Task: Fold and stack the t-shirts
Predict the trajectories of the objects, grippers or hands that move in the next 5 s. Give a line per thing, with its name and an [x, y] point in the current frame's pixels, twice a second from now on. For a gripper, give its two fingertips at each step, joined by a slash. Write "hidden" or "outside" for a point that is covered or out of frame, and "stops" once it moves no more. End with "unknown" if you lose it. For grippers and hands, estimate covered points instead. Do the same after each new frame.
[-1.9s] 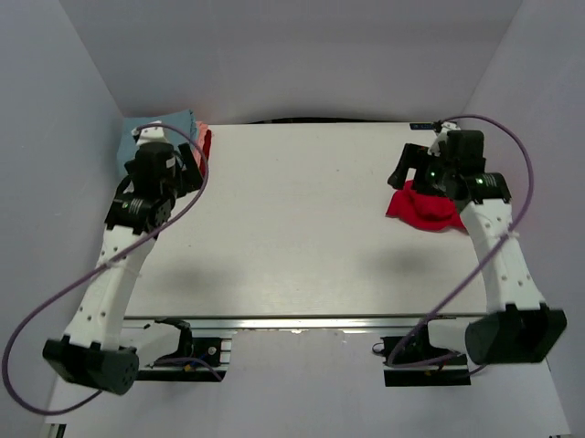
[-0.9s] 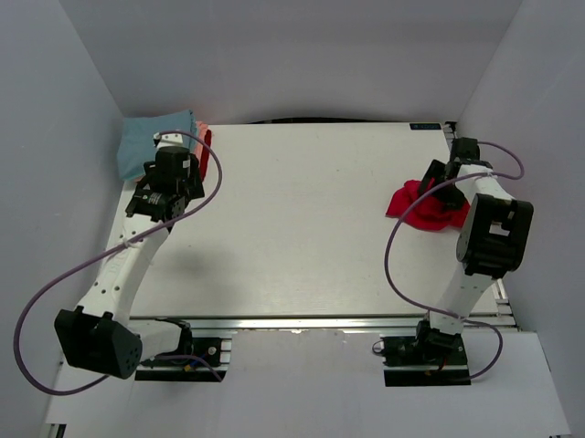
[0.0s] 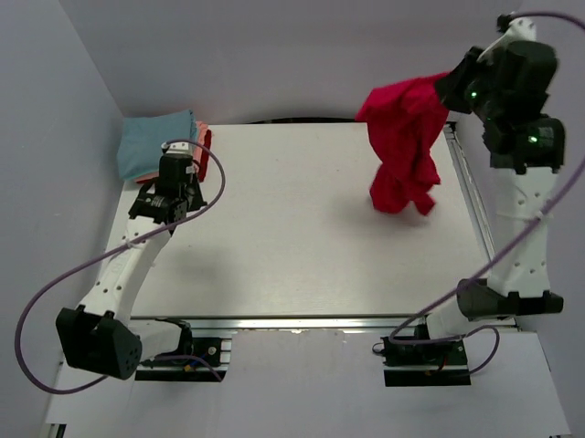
red t-shirt: [405, 139] [337, 168] [313, 230] [313, 231] [313, 231] [313, 231] [313, 231] [313, 231] [309, 228] [319, 153] [302, 165]
robot's left gripper: [195, 198]/[195, 198] [181, 201]/[181, 201] [180, 208]/[187, 206] [196, 225]/[214, 220] [238, 234]/[255, 230] [273, 256]/[295, 252] [281, 251]/[297, 247] [286, 249]/[286, 249] [265, 227]/[265, 227] [200, 127]/[200, 127] [177, 119]/[177, 119]
robot's right gripper: [436, 85]/[437, 85] [341, 103]/[341, 103] [312, 205]/[324, 203] [302, 180]/[330, 174] [341, 205]/[368, 201] [329, 208]/[350, 205] [326, 206]/[344, 203] [321, 219]/[322, 219] [323, 210]/[323, 210] [419, 98]/[419, 98] [440, 127]/[440, 127]

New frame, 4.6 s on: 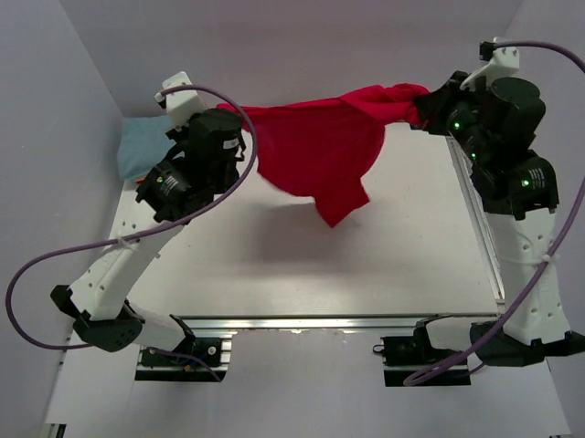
red t-shirt: [320, 143] [300, 168] [306, 188] [306, 165] [289, 168] [287, 182] [290, 200] stops
robot's left gripper: [197, 125]/[197, 125] [174, 118]/[174, 118] [206, 112]/[206, 112] [201, 80]/[201, 80] [197, 120]/[197, 120] [209, 239]/[227, 236] [202, 252]/[217, 245] [208, 269]/[217, 253] [204, 269]/[209, 254] [214, 260]/[217, 245] [219, 260]/[219, 260]
robot's right gripper: [422, 98]/[422, 98] [442, 129]/[442, 129] [419, 158]/[419, 158] [387, 106]/[387, 106] [379, 150]/[379, 150] [370, 232]/[394, 240] [373, 230]/[391, 233] [345, 227]/[363, 226] [341, 224]/[358, 221] [337, 219]/[353, 216] [333, 213]/[349, 210]

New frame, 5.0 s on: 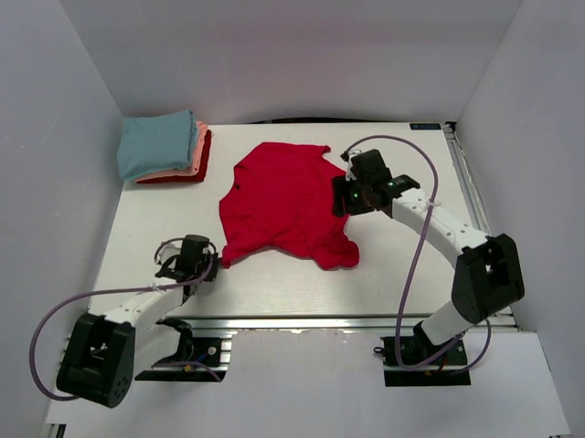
red t-shirt: [290, 203] [277, 210] [275, 211] [277, 208] [285, 196] [293, 156] [305, 173] [301, 168] [306, 142] [309, 162] [311, 181]
robot's left gripper: [219, 260]/[219, 260] [200, 263]/[200, 263] [199, 268]/[199, 268] [199, 268]/[199, 268] [180, 217]/[180, 217] [134, 130]/[134, 130] [107, 123]/[107, 123] [105, 112]/[105, 112] [139, 74]/[139, 74] [168, 185]/[168, 185] [219, 234]/[219, 234]
robot's right gripper: [333, 212]/[349, 210] [301, 198]/[311, 196] [286, 214]/[297, 211] [296, 204]/[296, 204] [358, 163]/[358, 163] [475, 140]/[475, 140] [511, 135]/[511, 135] [506, 134]/[506, 134] [491, 104]/[491, 104] [452, 161]/[452, 161] [412, 154]/[412, 154]

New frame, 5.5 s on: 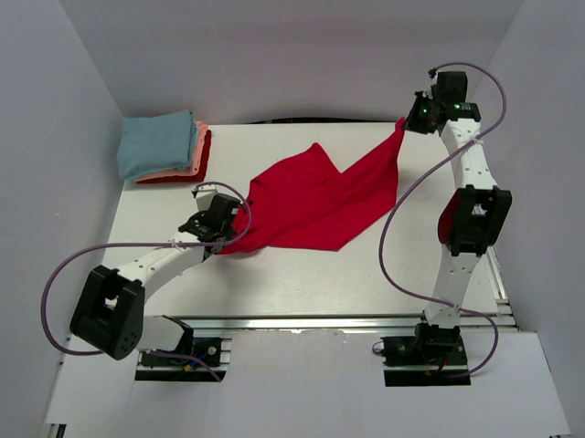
red t-shirt: [313, 200] [335, 195] [355, 203] [355, 219] [347, 225] stops
robot's left gripper: [221, 230]/[221, 230] [212, 227]/[212, 227] [205, 226]/[205, 226] [210, 229]/[210, 229] [212, 230]/[212, 230] [214, 230]/[214, 230] stops
robot's right gripper: [404, 127]/[404, 127] [431, 132]/[431, 132] [463, 105]/[463, 105] [408, 140]/[408, 140] [410, 155]/[430, 161] [395, 246]/[403, 250] [397, 253]/[411, 262] [398, 261]/[407, 267] [393, 257]/[403, 263] [392, 267]/[401, 274] [392, 264]/[403, 273]

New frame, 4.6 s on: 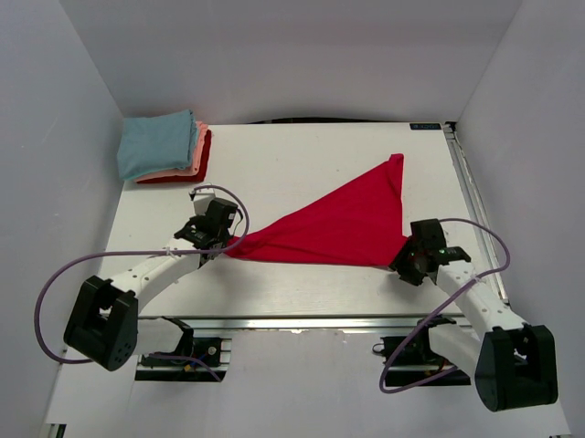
red t-shirt: [347, 225] [347, 225] [347, 225] [348, 225] [344, 219] [316, 193] [297, 206] [284, 237] [302, 170] [284, 160] [311, 208]
robot's left gripper: [216, 233]/[216, 233] [216, 234]/[216, 234] [216, 233]/[216, 233] [216, 233]/[216, 233] [207, 213]/[207, 213] [172, 126]/[172, 126] [83, 69]/[83, 69] [192, 73]/[192, 73] [225, 82]/[225, 82] [183, 104]/[183, 104] [232, 248]/[232, 248]
robot's right gripper: [391, 269]/[401, 276] [392, 263]/[403, 272] [391, 258]/[400, 265] [391, 254]/[397, 258] [403, 207]/[403, 207] [443, 140]/[443, 140] [569, 107]/[569, 107] [421, 124]/[421, 124] [382, 87]/[382, 87] [394, 159]/[394, 159] [404, 210]/[404, 210]

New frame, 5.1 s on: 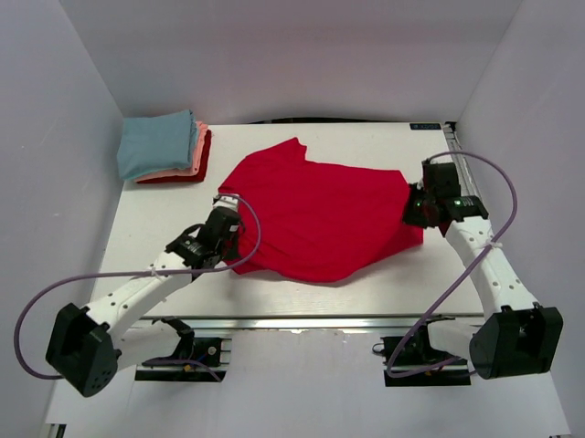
red t-shirt: [315, 214] [315, 216] [315, 218] [313, 229] [303, 209] [292, 143] [289, 102] [283, 154] [292, 182] [303, 168] [292, 163]
robot's left gripper: [233, 247]/[233, 247] [237, 255]/[237, 255] [188, 191]/[188, 191] [188, 148]/[188, 148] [225, 116]/[225, 116] [197, 76]/[197, 76] [154, 7]/[154, 7] [174, 31]/[174, 31] [190, 60]/[190, 60] [217, 62]/[217, 62] [184, 67]/[184, 67]
robot's right gripper: [403, 219]/[403, 219] [413, 248]/[413, 248] [463, 206]/[463, 206] [472, 162]/[472, 162] [405, 134]/[405, 134] [386, 92]/[386, 92] [443, 26]/[443, 26] [443, 70]/[443, 70] [417, 93]/[417, 93] [394, 72]/[394, 72] [425, 111]/[425, 111]

